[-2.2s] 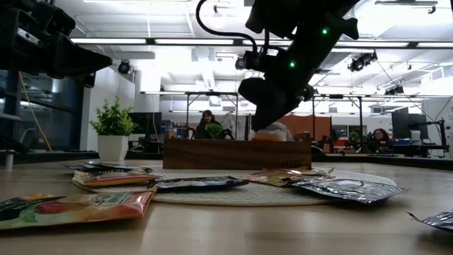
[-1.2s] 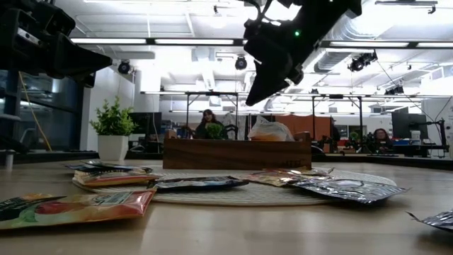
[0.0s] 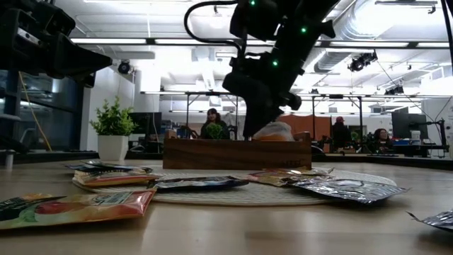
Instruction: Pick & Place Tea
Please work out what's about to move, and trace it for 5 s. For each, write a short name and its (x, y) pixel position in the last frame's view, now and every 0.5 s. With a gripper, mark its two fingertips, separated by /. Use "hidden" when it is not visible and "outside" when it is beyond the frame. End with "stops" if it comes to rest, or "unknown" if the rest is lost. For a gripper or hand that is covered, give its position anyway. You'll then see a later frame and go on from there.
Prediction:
robot's right gripper: (245, 137)/(245, 137) (250, 139)/(250, 139) (243, 116)/(243, 116) (270, 108)/(270, 108) (280, 123)/(280, 123) (282, 129)/(282, 129) (282, 130)/(282, 130) (288, 138)/(288, 138) (284, 137)/(284, 137) (280, 127)/(280, 127) (321, 123)/(321, 123)

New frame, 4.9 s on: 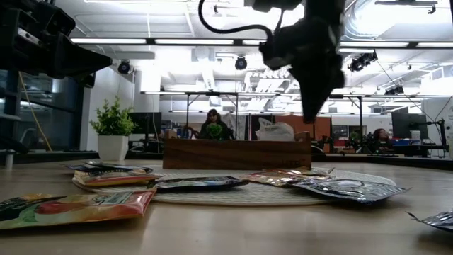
dark purple foil tea packet: (348, 190) (348, 190) (348, 190) (348, 190) (348, 190) (342, 190) (332, 188) (326, 175) (313, 117) (277, 87) (246, 96)
robot's right gripper: (310, 124)/(310, 124) (368, 132)/(372, 137) (378, 156)/(396, 174) (386, 161)/(405, 178) (382, 169)/(402, 186) (375, 179)/(396, 197) (382, 190)/(387, 194) (384, 179)/(384, 179) (357, 91)/(357, 91) (302, 79)/(302, 79) (263, 88)/(263, 88)

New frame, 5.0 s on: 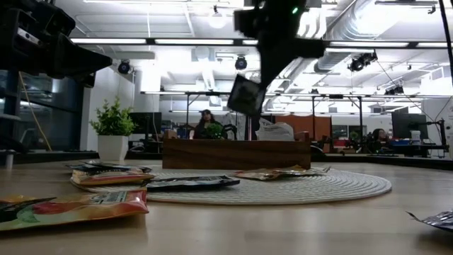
dark purple foil tea packet: (246, 96) (243, 109) (241, 122) (241, 130) (240, 136) (238, 147) stops
robot's right gripper: (263, 88)/(263, 88) (249, 105)/(249, 105) (253, 119)/(253, 119) (259, 123)/(259, 123) (256, 123)/(256, 122) (253, 118)/(250, 114) (282, 78)/(282, 79) (402, 69)/(403, 75) outside outside outside

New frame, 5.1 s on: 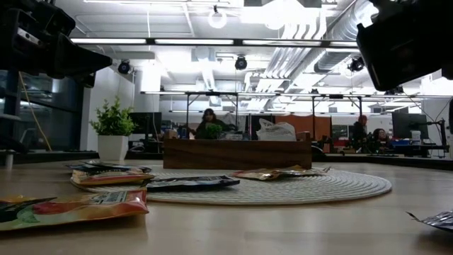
dark purple foil tea packet: (450, 222) (450, 222) (452, 227) (452, 227) (452, 227) (452, 228) (452, 230) (447, 214) (424, 197) (363, 166) (283, 122)
robot's right gripper: outside outside outside outside outside outside outside outside (415, 220)/(415, 220) (322, 108)/(322, 107) (251, 60)/(251, 60)

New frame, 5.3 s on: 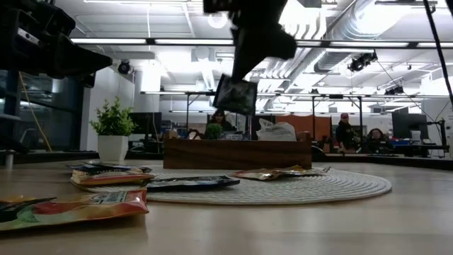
dark purple foil tea packet: (235, 95) (236, 108) (237, 121) (238, 135) (238, 138) (237, 138) (236, 142) (235, 147) stops
robot's right gripper: (236, 81)/(236, 81) (232, 98)/(232, 98) (231, 115)/(231, 115) (235, 120)/(235, 120) (236, 123)/(236, 123) (234, 123)/(234, 123) (233, 121)/(232, 115) (225, 103)/(229, 101) (279, 120)/(295, 128) (250, 124)/(280, 150) (214, 143)/(258, 172)

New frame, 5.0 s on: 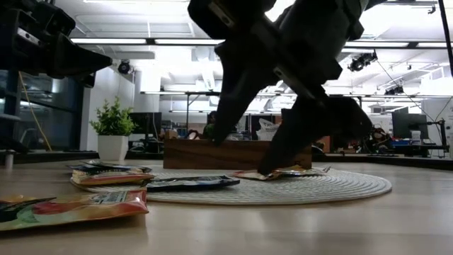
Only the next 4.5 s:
dark purple foil tea packet: (190, 183) (190, 183) (190, 183) (174, 183) (165, 183) (162, 183) (162, 183) (162, 183) (108, 183) (103, 178)
peach print tea packet: (68, 210) (68, 210) (68, 210) (59, 212) (56, 212) (54, 212) (54, 212) (54, 212) (21, 217) (21, 218)
orange tea packet: (111, 177) (111, 177) (110, 177) (102, 177) (99, 177) (98, 176) (98, 176) (98, 176) (65, 175) (47, 173)
orange foil tea packet: (278, 173) (278, 173) (278, 173) (275, 174) (273, 174) (272, 174) (272, 174) (272, 174) (252, 176) (250, 176)
dark foil tea packet: (109, 168) (109, 168) (109, 168) (107, 168) (106, 167) (106, 167) (106, 167) (106, 167) (98, 167) (98, 167)
round woven placemat: (231, 184) (231, 184) (231, 184) (228, 185) (226, 185) (225, 185) (225, 185) (225, 185) (197, 188) (195, 188)
robot's right gripper: (214, 143)/(258, 172) (202, 151)/(249, 183) (190, 154)/(238, 188) (177, 151)/(225, 187) (167, 142)/(207, 177) (170, 145)/(211, 179) (172, 148)/(211, 180) (173, 151)/(212, 181) (131, 172)/(171, 200) (160, 194)/(164, 196)

